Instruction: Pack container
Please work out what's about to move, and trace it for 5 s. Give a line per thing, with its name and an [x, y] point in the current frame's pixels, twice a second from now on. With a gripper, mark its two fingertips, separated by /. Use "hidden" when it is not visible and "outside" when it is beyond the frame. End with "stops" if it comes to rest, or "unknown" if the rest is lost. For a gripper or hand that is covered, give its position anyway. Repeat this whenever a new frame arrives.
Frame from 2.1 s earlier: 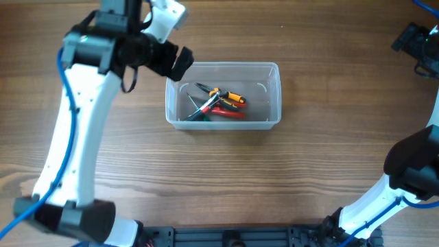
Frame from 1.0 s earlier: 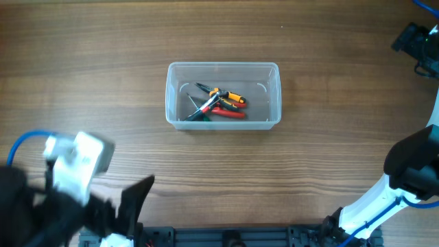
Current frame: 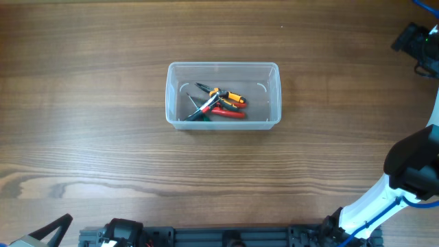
robot's left gripper: [74, 214]/[126, 237] [76, 174]/[129, 188] [72, 155]/[124, 158] [77, 129]/[125, 130] [93, 123]/[136, 125] [105, 122]/[145, 124] [106, 124]/[144, 124] [114, 132]/[150, 131] stops

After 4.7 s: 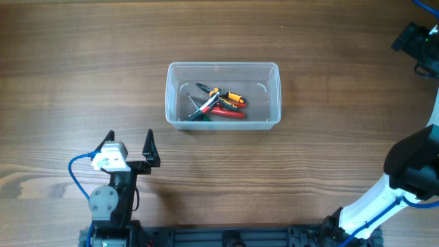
robot's right gripper: [400, 46]/[432, 66] [400, 45]/[433, 65] outside [383, 34]/[429, 48] [367, 101]/[406, 112] [357, 115]/[393, 124] [342, 118]/[375, 128] [328, 123]/[365, 128] stops

